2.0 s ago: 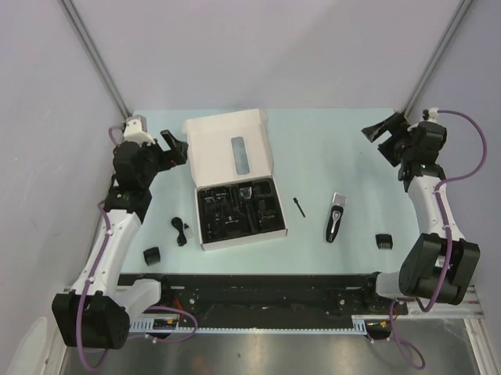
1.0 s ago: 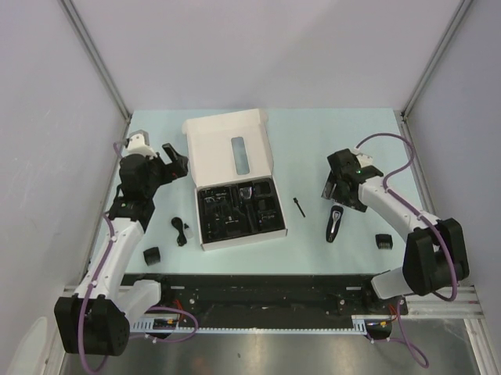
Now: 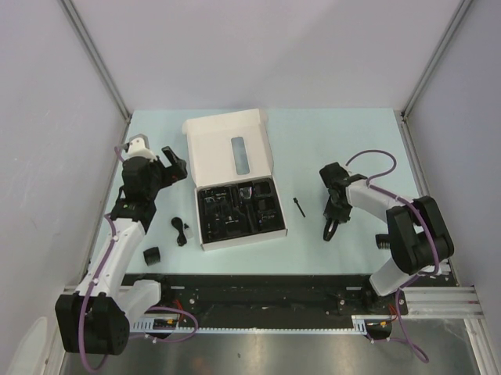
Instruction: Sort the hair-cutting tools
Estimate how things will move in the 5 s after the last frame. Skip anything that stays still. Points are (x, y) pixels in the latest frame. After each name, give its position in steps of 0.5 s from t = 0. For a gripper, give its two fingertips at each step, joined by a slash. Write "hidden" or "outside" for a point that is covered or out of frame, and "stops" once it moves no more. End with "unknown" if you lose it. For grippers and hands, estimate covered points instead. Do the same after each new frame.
black and silver hair clipper: (334, 217) (329, 206) (283, 182) (260, 190) (252, 196) (250, 203) (251, 206) stops
robot's left gripper: (159, 171)/(183, 161) (160, 171)/(183, 161) (164, 170)/(187, 162) (177, 175)/(199, 168) (179, 191)/(202, 184) (180, 196)/(203, 189) stops
robot's right gripper: (333, 219)/(339, 221) (325, 204)/(335, 207) (279, 183)/(288, 182) (254, 195)/(263, 193) (247, 195)/(256, 194) (243, 204)/(252, 203) (247, 208)/(257, 207) (247, 210)/(256, 209) (244, 208)/(260, 206) (253, 209)/(258, 208) (254, 215)/(257, 214)

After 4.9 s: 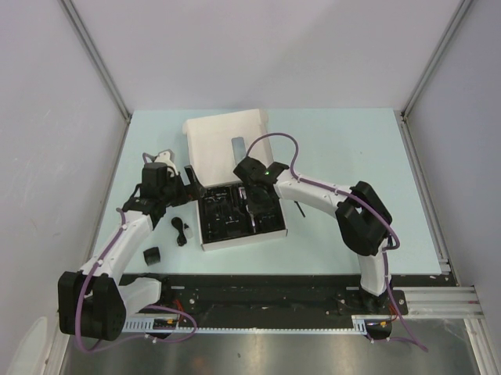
black and silver hair clipper: (250, 209) (250, 209) (250, 209) (250, 209) (250, 209) (250, 209) (250, 209) (250, 209) (250, 209) (252, 208) (259, 206)
small black cleaning brush: (299, 207) (299, 207) (299, 207) (299, 207) (299, 207) (299, 208) (297, 204) (291, 194) (271, 186) (256, 192) hidden
robot's left gripper: (180, 196)/(203, 189) (180, 196)/(203, 189) (180, 198)/(203, 191) (181, 195)/(204, 187) (182, 192)/(204, 185) (182, 192)/(204, 185) (182, 192)/(204, 185) (182, 193)/(204, 186) (176, 205)/(192, 198) (191, 226)/(194, 224) (204, 225)/(205, 224)
robot's right gripper: (254, 215)/(257, 215) (254, 198)/(265, 197) (304, 201)/(315, 200) (298, 205)/(307, 203) (298, 207)/(303, 206) (300, 207)/(300, 207) (301, 207)/(301, 207) (299, 198)/(300, 198) (269, 192)/(270, 192) (250, 198)/(251, 198) (247, 200)/(247, 200)

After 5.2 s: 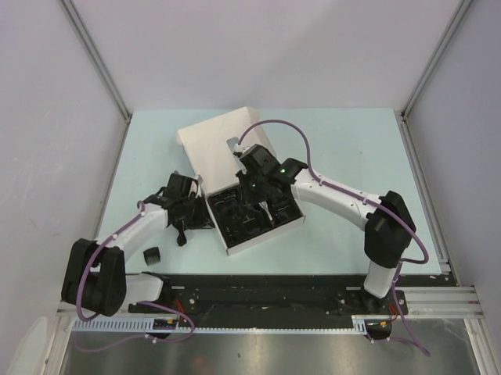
robot's left gripper: (212, 226)/(214, 225) (203, 214)/(208, 213) (194, 209)/(200, 208) stops
robot's right gripper: (244, 204)/(244, 204) (245, 220)/(245, 220) (245, 227)/(245, 227) (245, 228)/(245, 228) (245, 227)/(245, 227) (243, 227)/(248, 225) (250, 223)/(253, 222) (249, 226)/(254, 224) (249, 228)/(254, 226) stops

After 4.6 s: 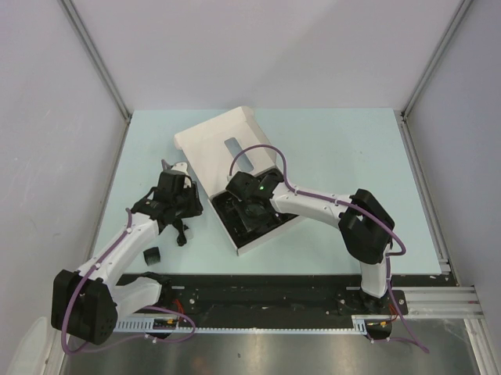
coiled black cable: (179, 231) (179, 231) (179, 231) (179, 231) (179, 231) (178, 236) (177, 235) (177, 234) (187, 204) hidden (227, 195)
robot's left gripper: (191, 209)/(201, 207) (191, 209)/(201, 207) (186, 210)/(201, 208) (176, 221)/(198, 214) (171, 230)/(186, 223) (172, 239)/(185, 232) (167, 233)/(180, 225) (175, 234)/(177, 233) (182, 195)/(182, 195) (227, 181)/(227, 181) (235, 193)/(235, 193)
robot's right gripper: (250, 231)/(255, 228) (249, 232)/(255, 229) (249, 218)/(259, 214) (308, 183)/(316, 184) (309, 204)/(312, 205) (303, 211)/(305, 212) (301, 210)/(303, 210) stops

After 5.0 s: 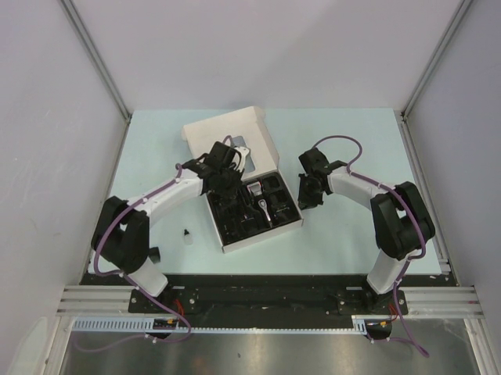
small oil bottle with black cap: (188, 237) (188, 237) (188, 237) (188, 237) (188, 237) (188, 237) (188, 237) (188, 237) (192, 233) (205, 217) (226, 203)
robot's left gripper: (234, 194)/(234, 194) (229, 203)/(231, 203) (223, 200)/(234, 205) (203, 172)/(222, 176) (157, 189)/(181, 180) (124, 158)/(147, 141) (122, 161)/(145, 143) (124, 162)/(146, 144) (126, 163)/(149, 145) (133, 169)/(155, 152) (145, 185)/(167, 170)
robot's right gripper: (300, 208)/(301, 208) (301, 206)/(302, 206) (303, 200)/(304, 201) (293, 186)/(303, 187) (236, 205)/(248, 199) (195, 226)/(207, 218) (186, 236)/(198, 229) (189, 236)/(199, 231) (194, 232)/(194, 232) (199, 217)/(199, 217) (228, 206)/(228, 206)

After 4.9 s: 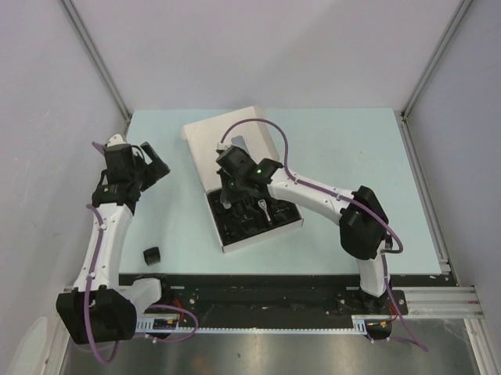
small oil bottle with black cap: (225, 201) (228, 219) (228, 226) (229, 233) stops
robot's left gripper: (143, 182)/(165, 166) (155, 196)/(177, 182) (167, 202)/(187, 188) (169, 201)/(188, 187) (169, 201)/(188, 188) (170, 201)/(188, 188) (170, 201)/(188, 188) (170, 201)/(188, 188) (170, 201)/(188, 188) (169, 201)/(188, 188) (139, 203)/(162, 187)
robot's right gripper: (226, 200)/(226, 200) (227, 217)/(227, 217) (224, 230)/(224, 230) (227, 232)/(231, 231) (222, 231)/(232, 229) (227, 227)/(234, 226) (229, 223)/(230, 223) (227, 226)/(228, 226) (227, 228)/(228, 228) (226, 225)/(229, 224) (272, 186)/(286, 186)

